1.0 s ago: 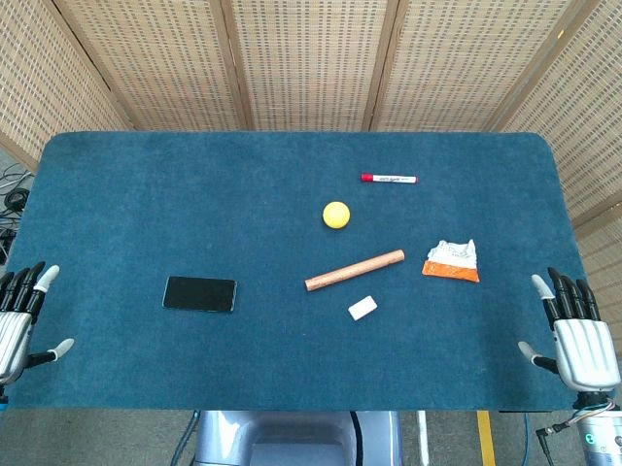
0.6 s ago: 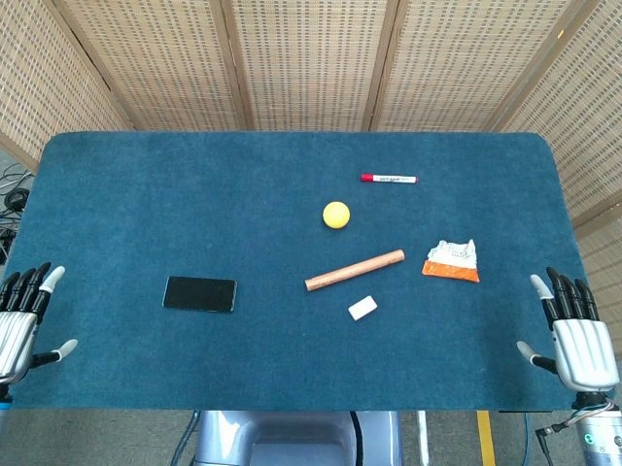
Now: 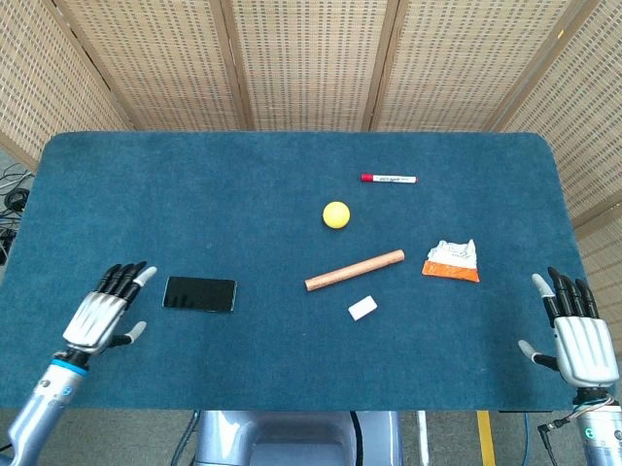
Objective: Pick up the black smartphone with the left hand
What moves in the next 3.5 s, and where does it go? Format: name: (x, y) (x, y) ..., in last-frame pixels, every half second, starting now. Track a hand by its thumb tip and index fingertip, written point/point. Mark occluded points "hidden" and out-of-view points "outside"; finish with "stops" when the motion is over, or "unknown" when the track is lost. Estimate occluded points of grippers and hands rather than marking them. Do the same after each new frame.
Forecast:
black smartphone with blue back: (199, 294) (199, 294) (199, 294) (200, 293) (200, 291) (201, 290) (205, 275) (208, 247)
left robot hand: (144, 323)/(155, 269) (186, 319)/(203, 269) (191, 316)/(205, 264) (193, 310)/(206, 268) (194, 309)/(206, 269) (196, 308)/(207, 278) (194, 286)/(204, 270) (198, 245)/(205, 227)

